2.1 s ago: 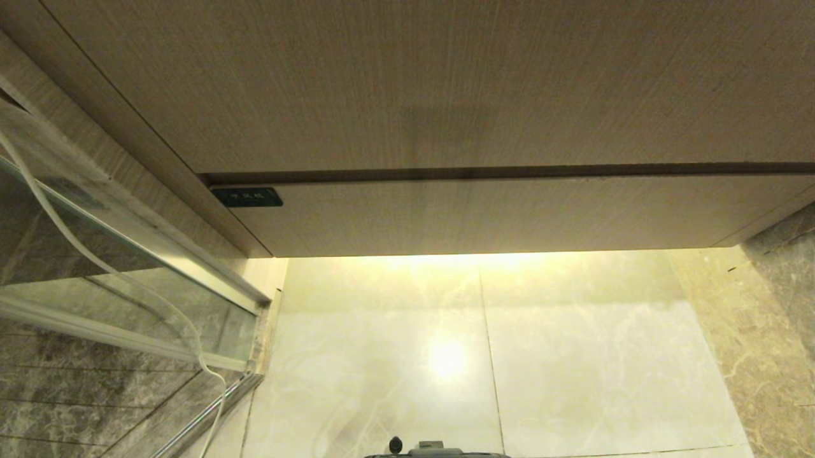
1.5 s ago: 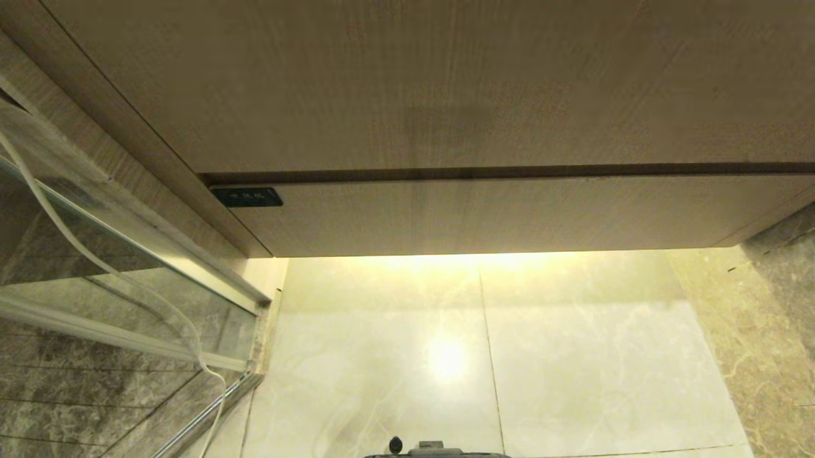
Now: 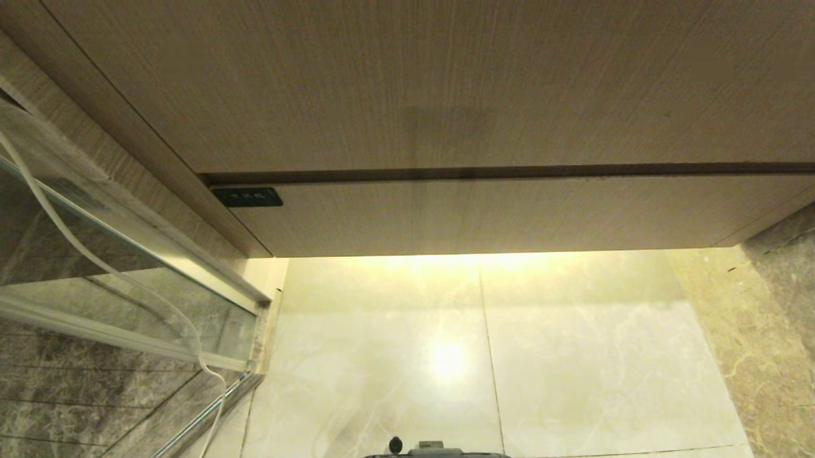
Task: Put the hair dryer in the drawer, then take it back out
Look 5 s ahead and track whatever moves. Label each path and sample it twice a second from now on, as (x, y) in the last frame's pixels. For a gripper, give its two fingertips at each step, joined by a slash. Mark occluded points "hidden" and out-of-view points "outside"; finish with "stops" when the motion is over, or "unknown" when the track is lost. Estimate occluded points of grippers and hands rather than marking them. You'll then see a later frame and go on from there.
robot's right gripper: outside outside outside outside outside outside outside outside outside outside (813, 420)/(814, 418)

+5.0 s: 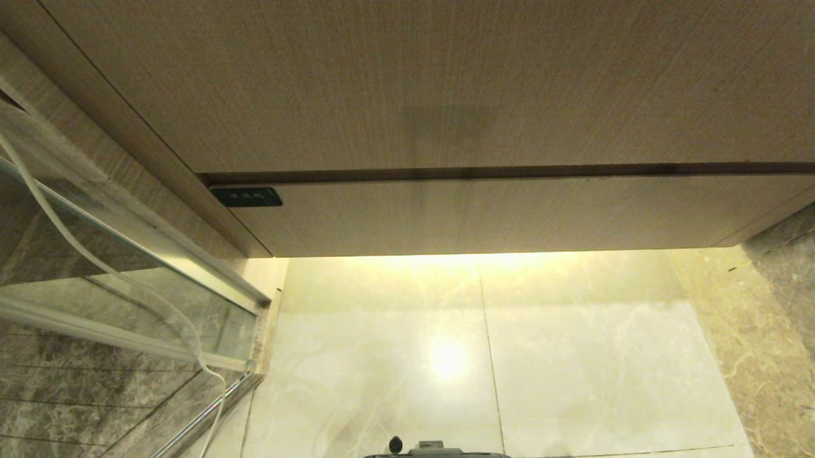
robot's right gripper: (813, 420)/(814, 418) (803, 425)/(804, 423) (800, 418)/(801, 417) (778, 422)/(780, 420) (697, 386)/(721, 336) (626, 328)/(652, 254) (584, 298)/(610, 227) (587, 263)/(610, 194) (584, 270)/(601, 201) (597, 260)/(615, 193) (590, 256)/(609, 188)

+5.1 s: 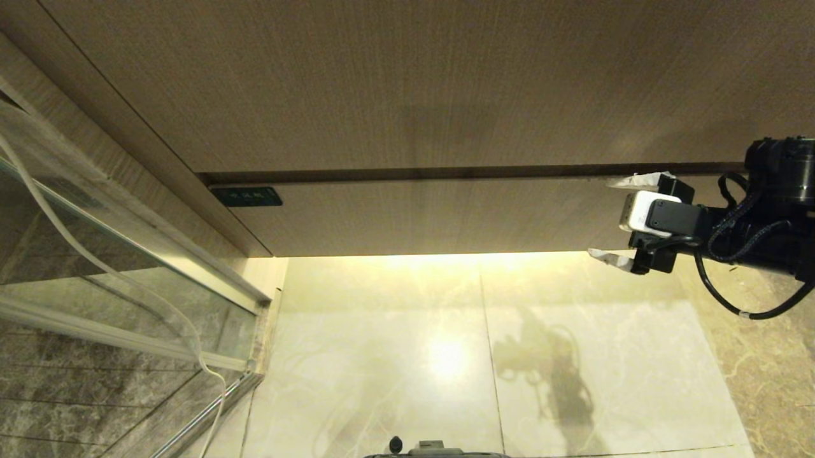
wooden drawer: (506, 214) (506, 214) (506, 214) (506, 214) (506, 216) (506, 224) (506, 242) (506, 244) (507, 250) (506, 246) (506, 241)
robot's right gripper: (589, 253)/(608, 186) (575, 241)/(593, 177) (568, 232)/(586, 171) (564, 233)/(582, 172) (569, 256)/(583, 197) (577, 267)/(589, 208) (586, 287)/(595, 228) (590, 297)/(597, 236) (597, 278)/(608, 216) (615, 245)/(628, 191) (659, 250)/(659, 248)

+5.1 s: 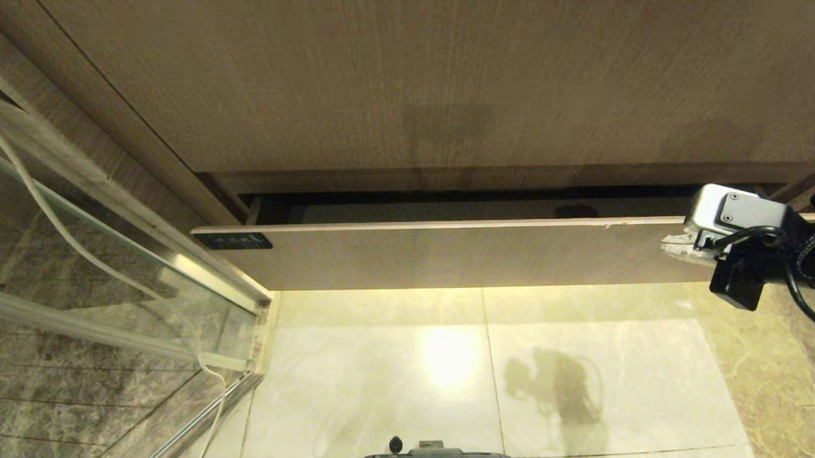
wooden drawer: (506, 239) (506, 244) (508, 250) (509, 260) (509, 273) (509, 290) (510, 306) (510, 316) (511, 326) stops
robot's right gripper: (663, 251)/(663, 249) (688, 283)/(689, 282) (739, 346)/(740, 346) outside outside outside outside stops

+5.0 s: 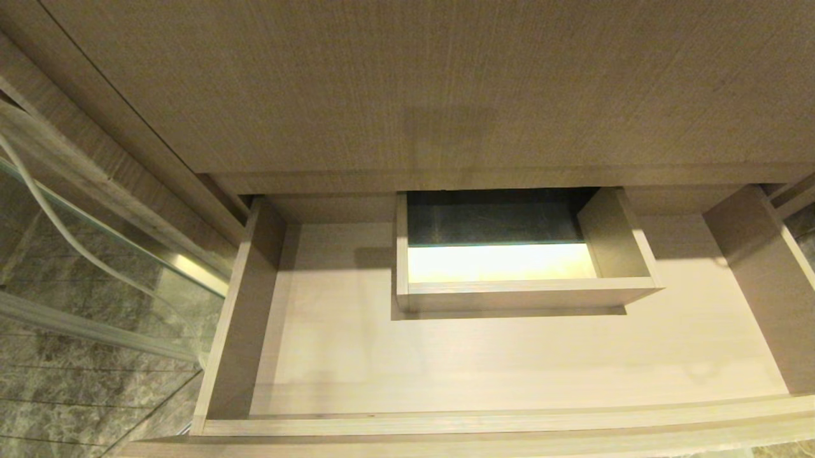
wooden drawer: (511, 326) (510, 329) (510, 333) (504, 338) (499, 344) (498, 350) (497, 352) (499, 354) (515, 362) (532, 369) (534, 371)

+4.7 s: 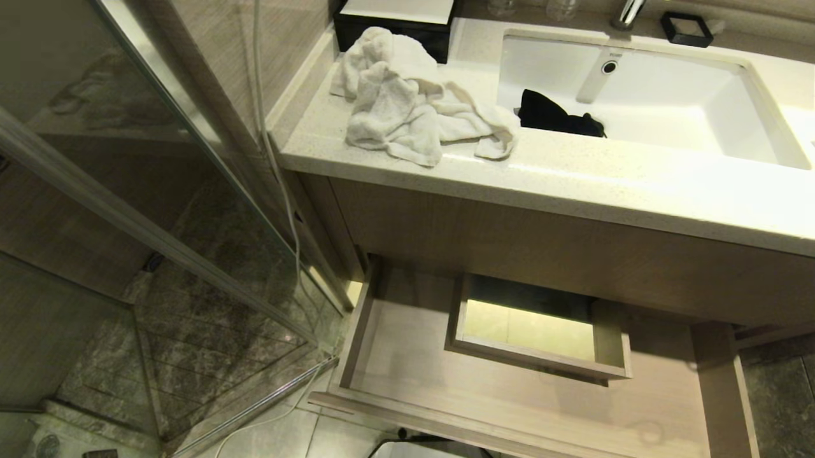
wooden drawer: (540, 373) (529, 369) (517, 366) (467, 353) (444, 345) (444, 345) (446, 352) (450, 372) (452, 398) (454, 416) (455, 425)

